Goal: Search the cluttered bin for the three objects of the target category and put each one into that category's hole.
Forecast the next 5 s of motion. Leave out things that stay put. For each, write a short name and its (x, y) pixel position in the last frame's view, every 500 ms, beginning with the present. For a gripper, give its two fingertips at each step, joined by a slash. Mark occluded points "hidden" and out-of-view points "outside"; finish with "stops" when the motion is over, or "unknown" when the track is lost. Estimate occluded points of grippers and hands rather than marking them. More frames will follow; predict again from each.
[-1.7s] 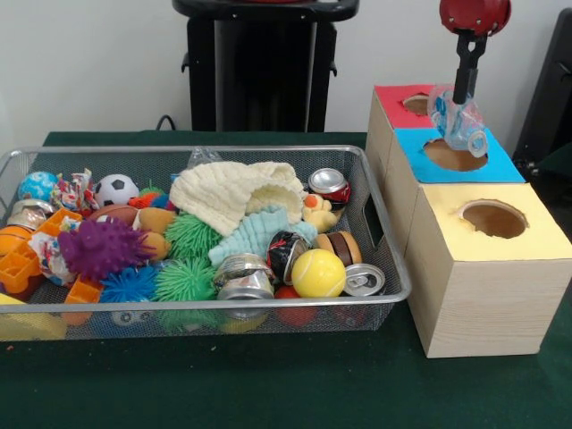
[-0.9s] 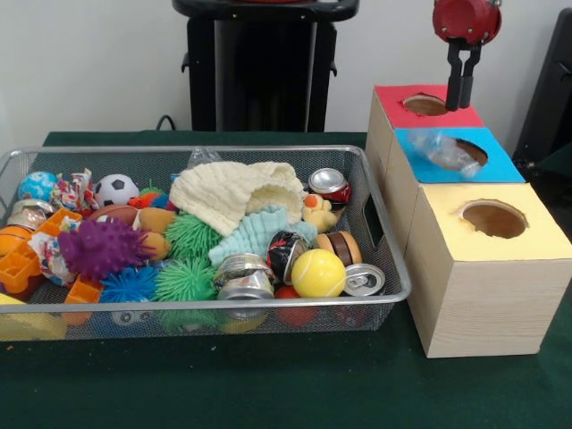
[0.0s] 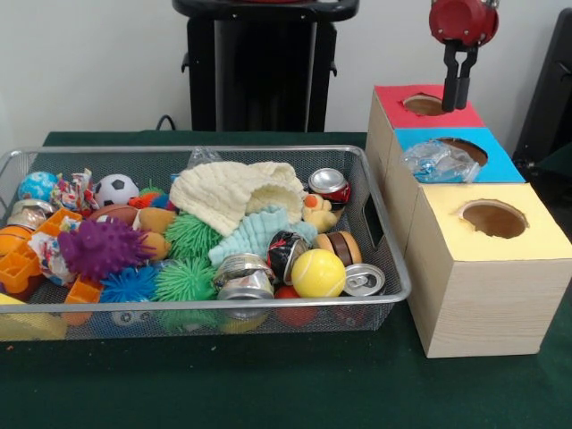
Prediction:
crushed clear plastic bottle: (440, 162) (442, 160) (435, 154) (405, 181) (380, 221) (374, 225) stops
gripper: (460, 107)/(453, 109) (420, 135)/(408, 137) (402, 163)/(390, 165) (388, 173)/(376, 176) (386, 176)/(376, 179) (378, 175)/(367, 179) (318, 180)/(300, 183) (266, 178)/(243, 182) (284, 184)/(260, 190) (306, 196)/(283, 203) (323, 216)/(298, 224)

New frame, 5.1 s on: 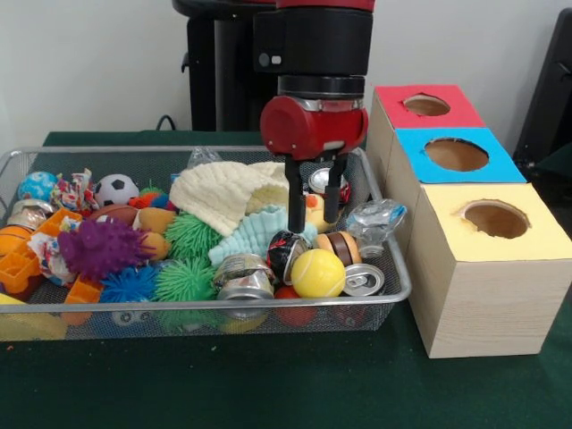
gripper: (327, 222)/(303, 230) (350, 243)/(327, 252) (386, 246)/(367, 255) (397, 237)/(381, 245) (374, 235)/(357, 242) (361, 237)/(343, 244) (354, 235)/(335, 241) (358, 232)/(340, 238) (388, 229)/(372, 236) (386, 234)/(368, 241) (375, 240)/(358, 247)

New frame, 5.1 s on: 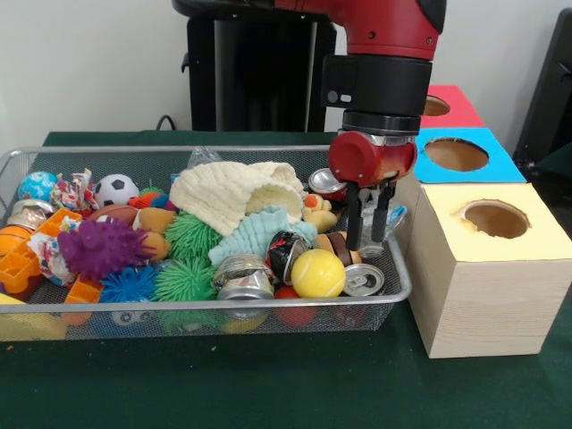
crushed clear plastic bottle: (374, 225) (374, 225) (374, 225) (374, 225) (374, 225) (374, 225) (374, 225) (368, 227) (356, 230) stops
gripper: (375, 240)/(358, 248) (381, 242)/(363, 249) (392, 247)/(374, 252) (372, 250)/(344, 252) (340, 235)/(307, 233) (326, 229)/(290, 224) (317, 235)/(281, 228) (333, 247)/(299, 241) stops

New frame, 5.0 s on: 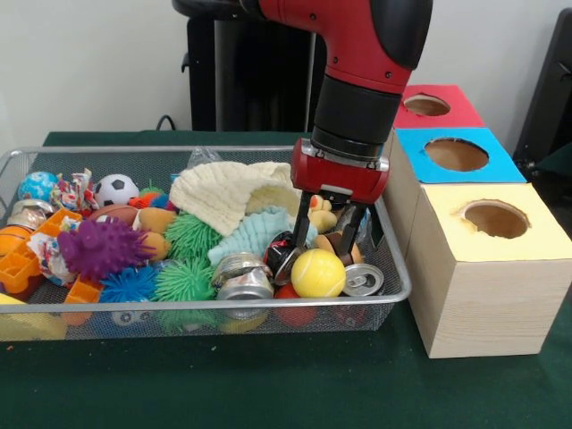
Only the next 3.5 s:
gripper: (334, 250)/(300, 244) (343, 252)/(309, 246) (296, 240)/(260, 234) (179, 194)/(142, 187) (166, 174)/(126, 168) (198, 178)/(157, 174) (203, 179)/(163, 175) (213, 175)/(172, 172)

